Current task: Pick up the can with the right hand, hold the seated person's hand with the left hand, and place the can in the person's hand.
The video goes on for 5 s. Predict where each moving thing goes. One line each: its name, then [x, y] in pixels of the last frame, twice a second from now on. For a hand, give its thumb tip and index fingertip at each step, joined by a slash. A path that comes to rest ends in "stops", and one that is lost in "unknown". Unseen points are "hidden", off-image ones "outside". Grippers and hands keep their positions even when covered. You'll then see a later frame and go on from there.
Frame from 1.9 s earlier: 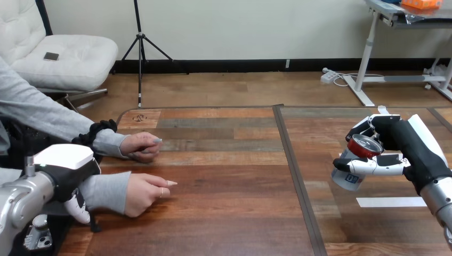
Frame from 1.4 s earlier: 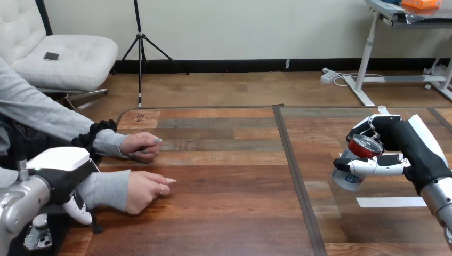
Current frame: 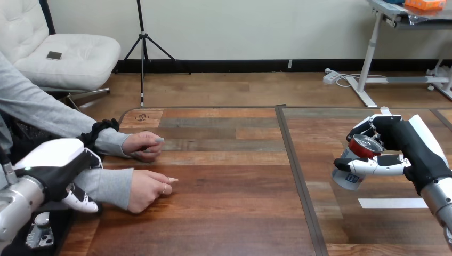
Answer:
left robot hand: [100, 211]/[100, 170] [103, 209]/[102, 168] [105, 209]/[103, 168] [106, 209]/[105, 167] [108, 209]/[107, 166] [110, 209]/[109, 165] [112, 209]/[111, 164] [114, 204]/[112, 162] [116, 200]/[113, 160] [117, 206]/[114, 165] [119, 210]/[116, 168]
human hand with ring on the right: [176, 180]/[170, 192] [177, 181]/[172, 193] [177, 182]/[172, 194] [179, 183]/[176, 196] [183, 179]/[187, 195] [187, 174]/[199, 194] [190, 169]/[209, 194] [190, 164]/[212, 193] [190, 162]/[214, 187] [192, 170]/[214, 194] [194, 175]/[215, 199]

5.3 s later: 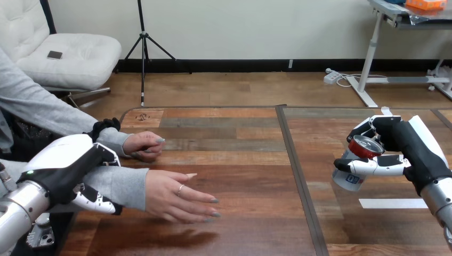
red and white drink can: [357, 163] [357, 163] [357, 163] [357, 163] [357, 163] [357, 163] [357, 164] [357, 164] [356, 162] [349, 160] [335, 161]
left robot hand: [120, 211]/[118, 168] [121, 211]/[119, 168] [122, 211]/[121, 168] [123, 211]/[121, 168] [123, 211]/[121, 168] [124, 211]/[122, 168] [125, 210]/[123, 167] [127, 209]/[125, 166] [132, 206]/[128, 164] [139, 202]/[133, 161] [149, 197]/[142, 157]
right robot hand: [335, 164]/[348, 140] [335, 164]/[348, 140] [335, 164]/[348, 141] [335, 164]/[348, 141] [334, 164]/[348, 141] [334, 164]/[348, 141] [334, 164]/[347, 141] [334, 164]/[347, 141] [333, 163]/[346, 139] [327, 161]/[340, 137] [313, 163]/[326, 138]
human hand with ring on the right: [196, 175]/[218, 201] [197, 174]/[220, 200] [199, 173]/[222, 200] [200, 172]/[223, 199] [200, 171]/[223, 199] [200, 171]/[223, 198] [201, 170]/[224, 198] [201, 168]/[225, 196] [204, 166]/[228, 193] [209, 161]/[234, 188] [219, 156]/[244, 184]

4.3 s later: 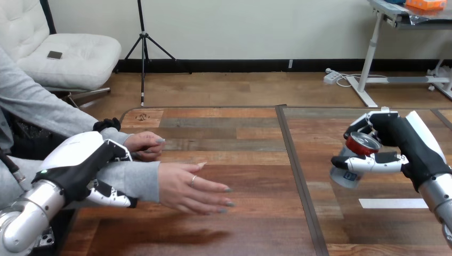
red and white drink can: [354, 160] [341, 161] [327, 162] [314, 163] [304, 159] [289, 153] [275, 152] [263, 151] [258, 149] [255, 146] [254, 145]
left robot hand: [136, 204]/[130, 163] [145, 199]/[139, 159] [155, 194]/[147, 155] [165, 190]/[156, 151] [173, 188]/[164, 149] [180, 185]/[172, 147] [184, 184]/[176, 145] stops
right robot hand: [332, 161]/[345, 136] [319, 162]/[332, 138] [306, 164]/[318, 139] [292, 166]/[304, 140] [284, 161]/[295, 136] [269, 158]/[279, 131] [254, 158]/[263, 131] [241, 158]/[250, 131] [237, 156]/[246, 129] [234, 155]/[243, 127] [233, 154]/[242, 126]
human hand with ring on the right: [206, 163]/[230, 190] [215, 158]/[240, 185] [225, 153]/[250, 181] [234, 148]/[259, 177] [243, 146]/[269, 177] [250, 144]/[278, 178] [254, 145]/[280, 181] [256, 145]/[280, 183] [253, 144]/[275, 178] [250, 143]/[273, 182] [248, 142]/[272, 185]

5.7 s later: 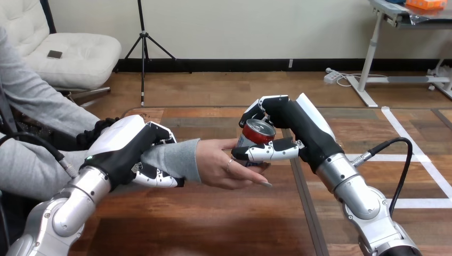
red and white drink can: [254, 144] [253, 142] [252, 143] [251, 143] [249, 140] [247, 137] [242, 128] [238, 120] [235, 114] [233, 124] [230, 131]
left robot hand: [182, 183]/[174, 145] [182, 183]/[174, 145] [182, 183]/[174, 145] [182, 183]/[173, 145] [182, 183]/[173, 145] [182, 182]/[173, 144] [183, 176]/[175, 135] [184, 170]/[177, 126] [189, 162]/[179, 116] [200, 143]/[186, 96] [194, 139]/[184, 99]
right robot hand: [232, 152]/[241, 125] [232, 147]/[239, 124] [232, 135]/[235, 128] [236, 125]/[232, 128] [245, 118]/[232, 122] [253, 111]/[232, 115] [258, 106]/[231, 101] [263, 101]/[231, 86] [264, 89]/[232, 74] [287, 91]/[240, 68] [314, 94]/[256, 64]
human hand with ring on the right: [247, 142]/[271, 185] [246, 141]/[271, 181] [245, 142]/[271, 179] [244, 142]/[271, 177] [243, 140]/[269, 172] [240, 137]/[267, 166] [235, 129]/[263, 151] [229, 121]/[258, 136] [225, 115]/[255, 126] [223, 123]/[253, 138] [220, 130]/[251, 144]

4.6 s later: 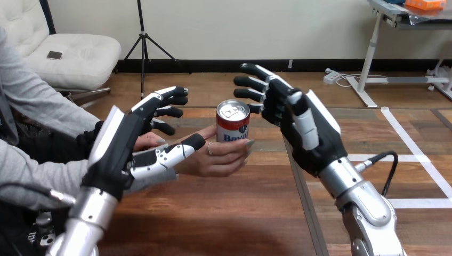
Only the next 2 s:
red and white drink can: [233, 127] [230, 132] [227, 135] [221, 137] [210, 143]
left robot hand: [203, 139]/[187, 92] [192, 139]/[183, 100] [179, 138]/[175, 103] [177, 144]/[176, 107] [178, 154]/[174, 115]
right robot hand: [292, 93]/[242, 67] [319, 95]/[259, 64] [337, 109]/[274, 74] [352, 125]/[284, 85] [370, 139]/[296, 94]
human hand with ring on the right: [222, 126]/[253, 141] [220, 132]/[250, 145] [216, 134]/[246, 145] [211, 136]/[238, 146] [201, 143]/[228, 153]

